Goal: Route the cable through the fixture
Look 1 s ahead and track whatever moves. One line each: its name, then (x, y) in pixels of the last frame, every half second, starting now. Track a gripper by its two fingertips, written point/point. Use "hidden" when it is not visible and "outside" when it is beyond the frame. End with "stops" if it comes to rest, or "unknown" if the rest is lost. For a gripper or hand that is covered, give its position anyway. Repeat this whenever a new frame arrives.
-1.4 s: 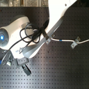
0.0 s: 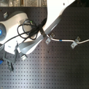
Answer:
robot's right gripper: (20, 38)/(21, 37) (20, 34)/(20, 33) (20, 34)/(21, 33)

